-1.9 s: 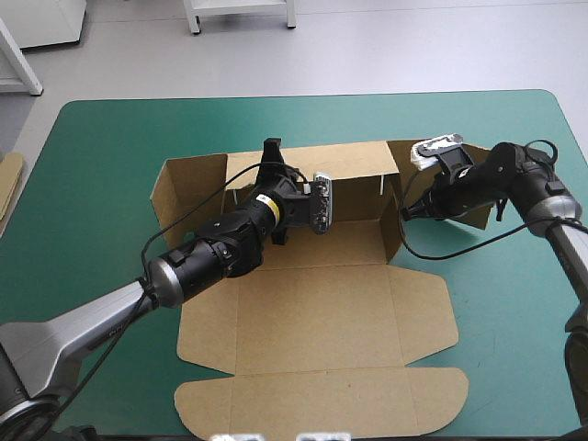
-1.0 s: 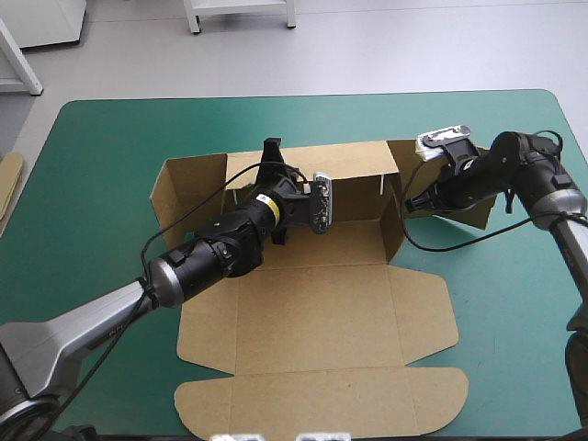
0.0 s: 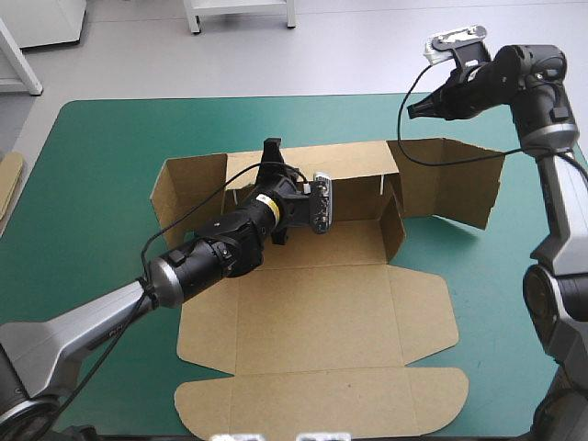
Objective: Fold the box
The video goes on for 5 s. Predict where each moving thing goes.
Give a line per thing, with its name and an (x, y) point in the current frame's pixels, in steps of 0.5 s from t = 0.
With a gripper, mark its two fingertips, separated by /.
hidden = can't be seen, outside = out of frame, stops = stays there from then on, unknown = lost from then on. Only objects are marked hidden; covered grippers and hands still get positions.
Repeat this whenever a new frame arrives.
right gripper: (408, 109)/(411, 115) (402, 117)/(405, 122) (397, 125)/(400, 130) (396, 142)/(398, 148) (395, 160)/(397, 166) (391, 177)/(394, 183) (387, 193)/(390, 199) (382, 209)/(386, 216) (372, 207)/(377, 215) (366, 200)/(370, 208) (364, 194)/(369, 201)

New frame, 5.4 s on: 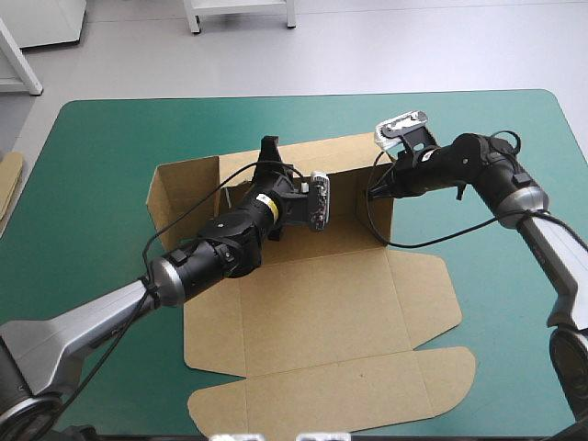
brown cardboard box: (311, 280) (325, 290) (325, 290) (331, 291) (340, 292) (355, 293) (349, 282) (342, 274) stops
left gripper: (272, 169)/(273, 177) (314, 163)/(311, 200) (312, 161)/(323, 203) (186, 163)/(177, 177) (89, 170)/(63, 162) (98, 195)/(74, 187) (107, 199)/(85, 191) (111, 204)/(90, 196) (116, 204)/(94, 196) stops
right gripper: (365, 191)/(369, 198) (359, 193)/(371, 196) (359, 193)/(371, 195) (366, 187)/(384, 188) (374, 182)/(397, 181) (381, 176)/(404, 178) (369, 168)/(391, 172) (374, 141)/(399, 147) (368, 162)/(391, 169) (356, 174)/(378, 180) (357, 182)/(383, 180)

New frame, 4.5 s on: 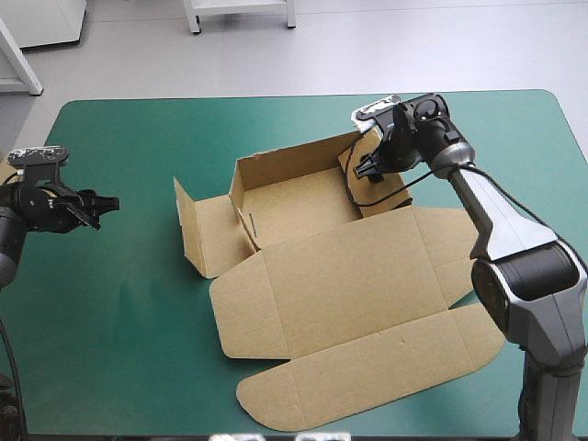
brown cardboard box: (341, 273) (342, 273) (364, 245) (370, 228) (364, 218) (362, 213) (376, 227) (369, 229) (341, 234) (329, 246) (324, 254)
left gripper: (119, 203)/(97, 195) (119, 205)/(98, 197) (127, 203)/(107, 195) (154, 193)/(139, 189) (194, 177)/(187, 178) (230, 158)/(230, 165) (255, 134)/(255, 141) (281, 143)/(281, 150) (261, 155)/(259, 163) (252, 167)/(241, 176) (255, 176)/(231, 182)
right gripper: (356, 174)/(378, 180) (357, 182)/(383, 180) (397, 149)/(417, 151) (416, 130)/(433, 134) (420, 122)/(436, 126) (422, 117)/(437, 121) (415, 126)/(429, 131) (405, 129)/(420, 133) (378, 138)/(393, 142) (363, 146)/(379, 150) (356, 154)/(373, 158)

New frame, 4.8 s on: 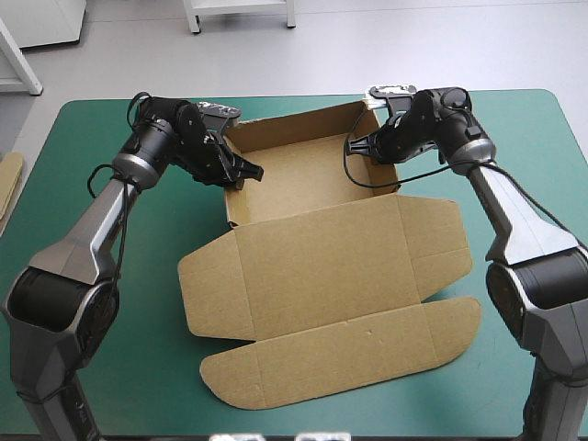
brown cardboard box: (326, 253) (320, 257) (314, 262) (309, 266) (309, 264) (309, 262) (310, 261) (310, 261) (310, 261) (321, 267) (388, 256)
left gripper: (255, 175)/(231, 182) (255, 178)/(230, 183) (254, 180)/(228, 184) (254, 182)/(227, 185) (255, 176)/(231, 179) (257, 170)/(235, 173) (223, 202)/(209, 214) (165, 258)/(162, 285) (134, 292)/(135, 327) (130, 298)/(130, 335) (130, 298)/(130, 335)
right gripper: (356, 151)/(373, 155) (354, 160)/(373, 164) (352, 169)/(373, 172) (350, 178)/(373, 180) (347, 174)/(370, 179) (345, 171)/(368, 179) (344, 163)/(368, 172) (345, 152)/(369, 161) (343, 156)/(367, 165) (345, 166)/(366, 171) (407, 159)/(428, 161)

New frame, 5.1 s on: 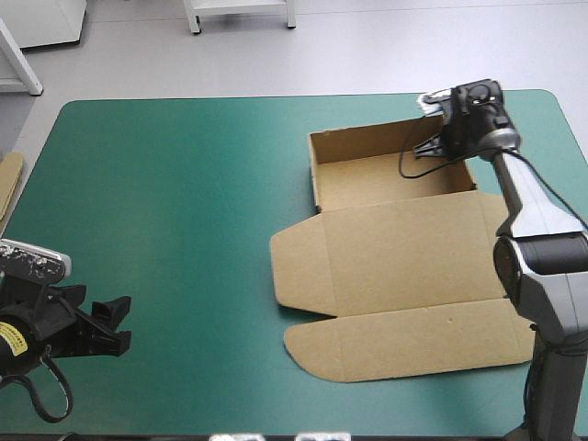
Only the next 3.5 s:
brown cardboard box: (410, 250) (501, 237) (510, 242) stops
left gripper: (130, 298)/(130, 334) (130, 296)/(131, 334) (130, 296)/(131, 333) (131, 290)/(131, 329) (131, 284)/(131, 323) (126, 286)/(105, 304) (121, 300)/(77, 290) (128, 324)/(90, 314)
right gripper: (429, 155)/(450, 157) (559, 155)/(580, 161) (558, 161)/(582, 175) (549, 145)/(572, 162) (539, 125)/(559, 143) (493, 168)/(516, 173) (446, 250)/(472, 239) (458, 314)/(482, 302)

